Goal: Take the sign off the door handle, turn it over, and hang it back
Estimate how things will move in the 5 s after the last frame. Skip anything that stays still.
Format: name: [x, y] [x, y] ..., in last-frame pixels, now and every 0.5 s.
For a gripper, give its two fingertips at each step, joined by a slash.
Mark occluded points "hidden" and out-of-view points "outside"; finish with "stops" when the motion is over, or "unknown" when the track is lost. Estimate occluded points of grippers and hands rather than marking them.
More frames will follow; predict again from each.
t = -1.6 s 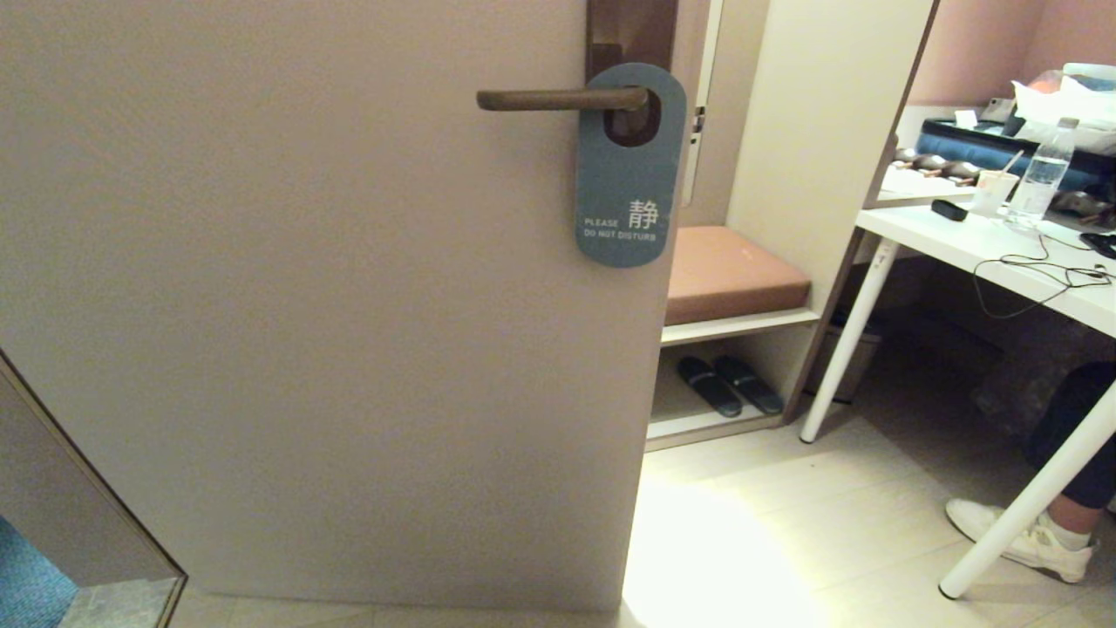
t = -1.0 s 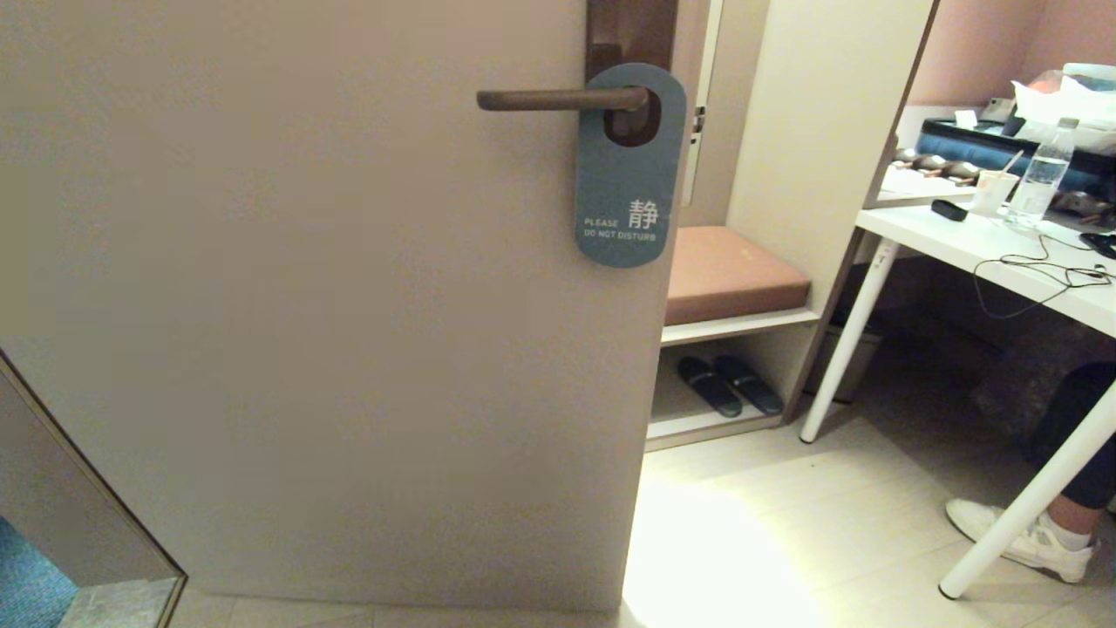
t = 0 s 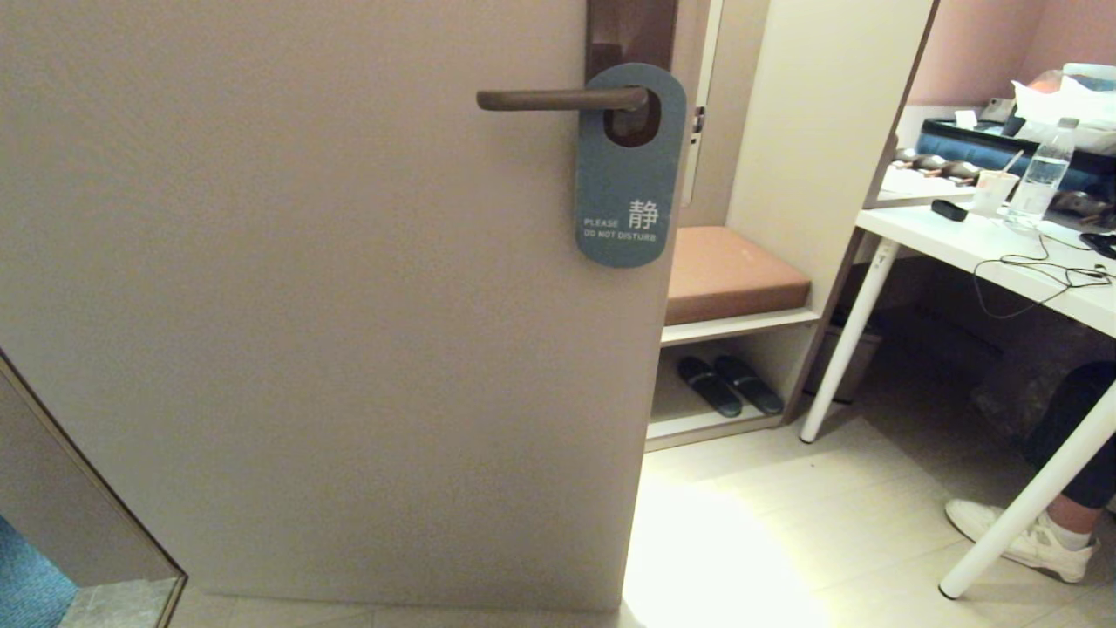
robot's right gripper: outside outside outside outside outside [1091, 198]/[1093, 198] [957, 176]/[958, 176] [857, 189]/[857, 189] [754, 165]/[754, 165] [698, 189]/[698, 188] [672, 211]/[672, 211]

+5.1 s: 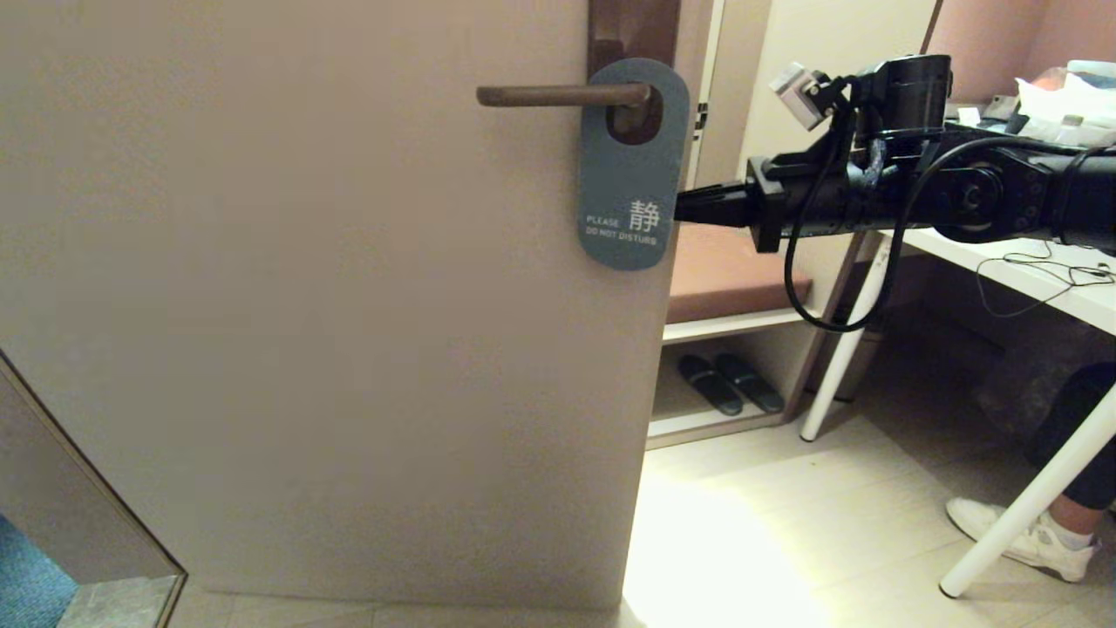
robot's right gripper: [667, 216]/[668, 209] [664, 225]/[668, 199] [673, 235]/[676, 200] [689, 238]/[689, 198] [677, 231]/[676, 186] [635, 233]/[648, 185] [603, 222]/[630, 179] [590, 204]/[630, 170] [610, 198]/[661, 164] [614, 189]/[672, 160] [599, 186]/[660, 156]

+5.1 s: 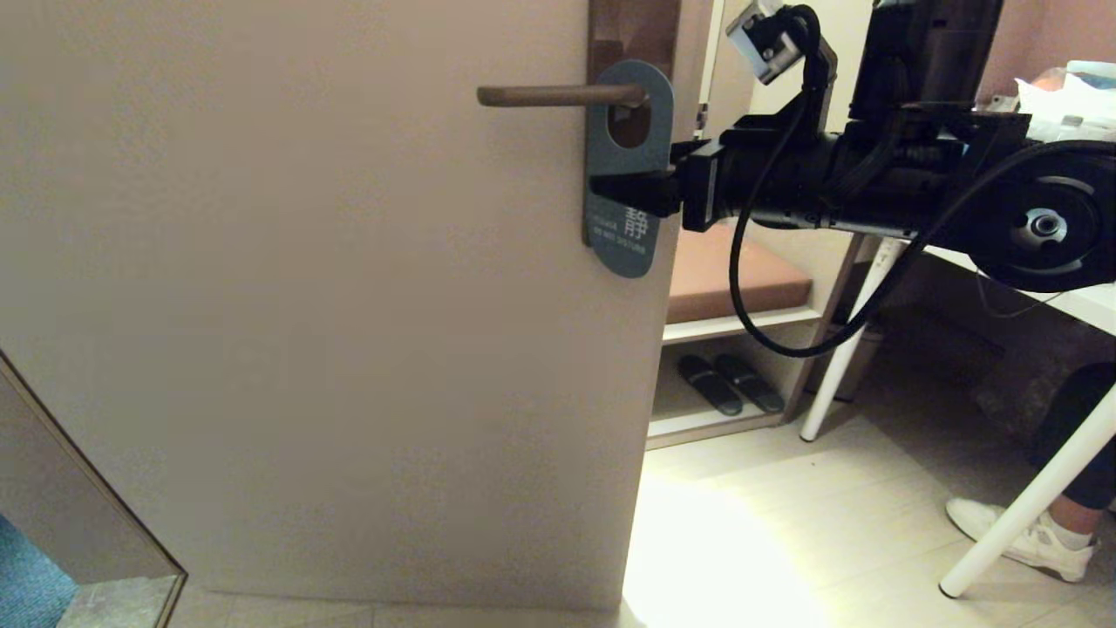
blue do-not-disturb sign: [628, 169] [628, 168] [628, 166] [618, 166] [598, 164] [566, 149] [544, 149] [524, 152] [505, 155] [487, 160] [470, 166]
robot's right gripper: [595, 188]/[656, 158] [610, 183]/[641, 169] [627, 175]/[628, 174] [615, 175]/[616, 174] [593, 170]/[595, 170] [567, 154]/[569, 154] [542, 163]/[543, 162] [526, 175]/[528, 174] [504, 165]/[506, 165] [482, 160]/[484, 160] [457, 168]/[460, 167]

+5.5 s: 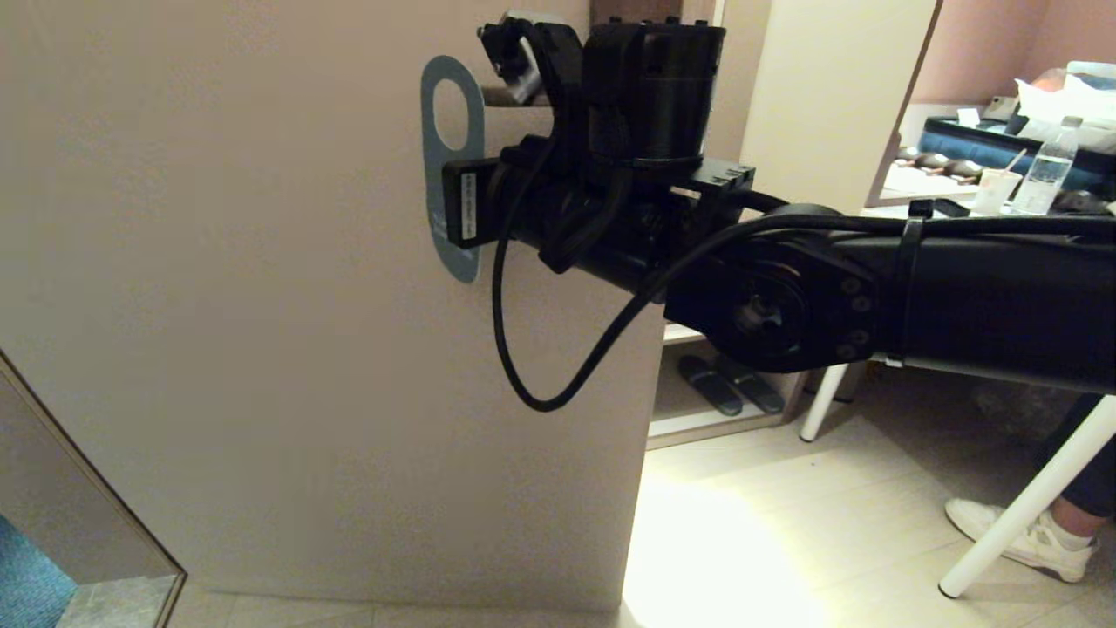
blue do-not-disturb sign: [453, 171] [451, 198] [457, 225] [517, 249] [530, 241] [540, 236] [552, 297] [586, 314] [601, 324] [603, 341] [612, 328]
robot's left gripper: outside outside outside outside outside outside outside outside outside outside [86, 452]/[88, 453]
robot's right gripper: [456, 178]/[458, 178] [442, 198]/[444, 198] [460, 236]/[462, 235] [521, 257]/[523, 256] [533, 250]/[535, 249] [540, 244]/[542, 243] [550, 301]/[552, 300] [581, 319]/[582, 318] [604, 342]/[605, 340] [604, 342]/[605, 341] [611, 332]/[612, 330]

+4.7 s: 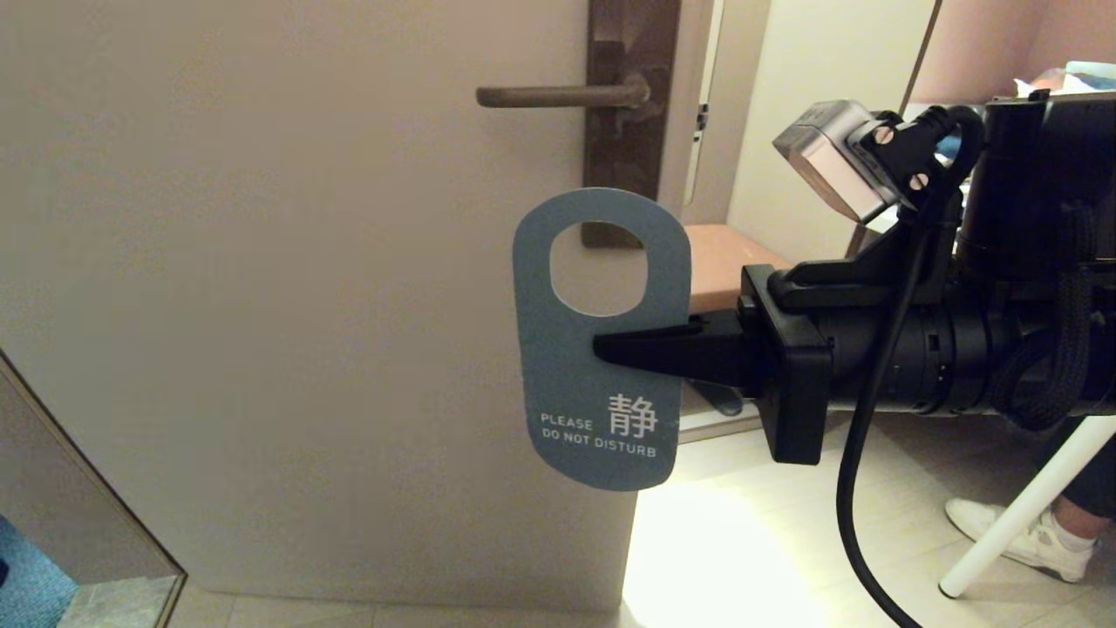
blue do-not-disturb sign: [603, 338] [616, 324] [619, 316] [611, 324] [602, 338] [592, 347] [596, 360] [612, 380] [629, 386] stops
robot's left gripper: outside [149, 402]/[151, 403] [300, 343]/[301, 344] [353, 351]/[354, 352] [415, 400]/[416, 401] [465, 409]/[466, 411] [504, 444]/[505, 446] [508, 446]/[508, 449] [506, 455]/[506, 457] [518, 497]/[518, 499] [525, 487]/[519, 543]
robot's right gripper: [604, 340]/[605, 338] [616, 326]/[617, 325] [618, 318]/[618, 317] [612, 323]/[612, 321] [604, 343]/[604, 341] [598, 358]/[599, 356] [588, 358]/[589, 356] [613, 373]/[613, 371] [640, 386]/[640, 384] stops

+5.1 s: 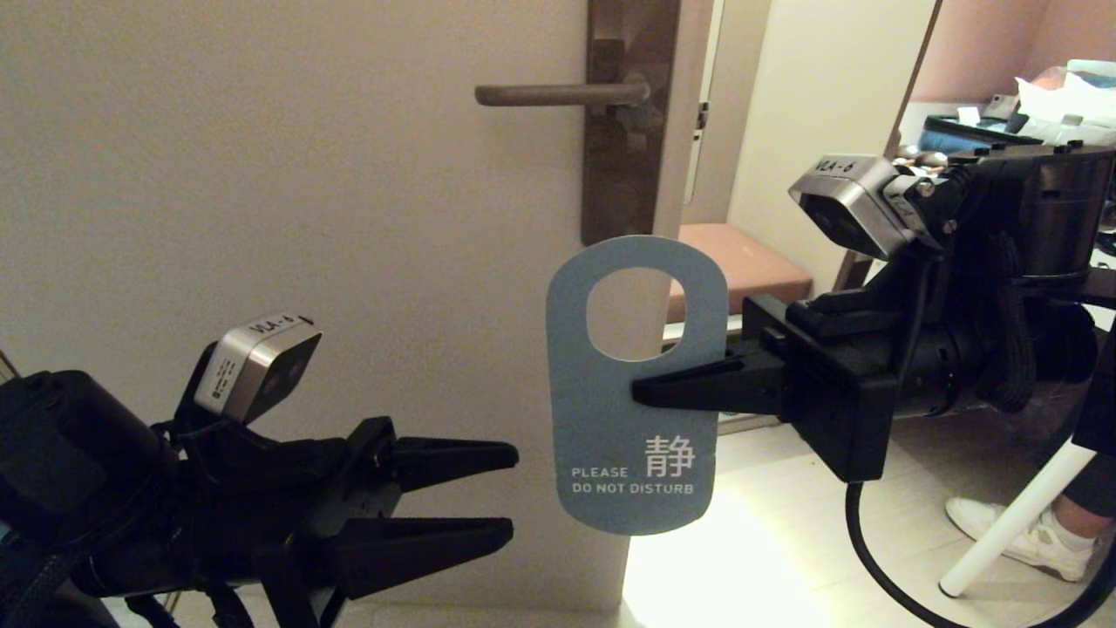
blue do-not-disturb sign: [636, 384] [632, 378] [623, 377] [611, 377] [599, 378] [588, 379] stops
robot's left gripper: [527, 478]/[519, 552] [548, 449]/[543, 553] [584, 444]/[586, 563] [597, 435]/[605, 553] [604, 426]/[616, 540] [605, 422]/[620, 533] [603, 422]/[619, 535] [603, 422]/[619, 535] [612, 428]/[628, 551] [614, 443]/[625, 523] [619, 475]/[620, 479]
robot's right gripper: [642, 385]/[641, 383] [637, 378]/[637, 376] [629, 378]/[628, 376] [619, 372]/[619, 370] [599, 379]/[598, 377] stops

